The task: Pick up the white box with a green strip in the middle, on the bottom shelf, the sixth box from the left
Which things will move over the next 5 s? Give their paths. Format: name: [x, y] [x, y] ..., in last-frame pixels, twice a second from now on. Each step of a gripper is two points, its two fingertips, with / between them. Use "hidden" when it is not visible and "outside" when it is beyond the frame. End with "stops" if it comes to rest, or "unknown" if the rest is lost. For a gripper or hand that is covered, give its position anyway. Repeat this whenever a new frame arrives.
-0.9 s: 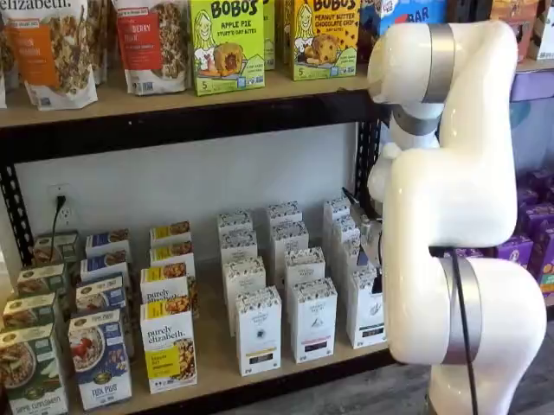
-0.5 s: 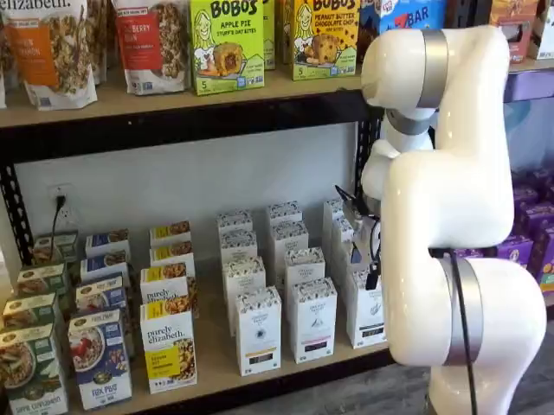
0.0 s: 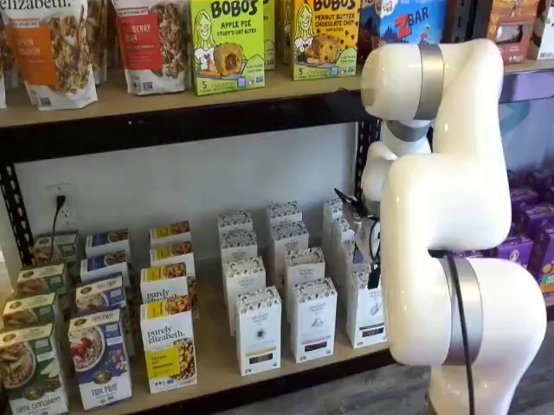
robot gripper: [372, 288]/[363, 263] [373, 290]/[364, 265] [376, 297]/[365, 272] [376, 303]/[365, 278] [376, 304]/[365, 280] [375, 305]/[367, 287] [374, 305]/[367, 290] [373, 305]/[366, 290] [372, 303]/[365, 290] stops

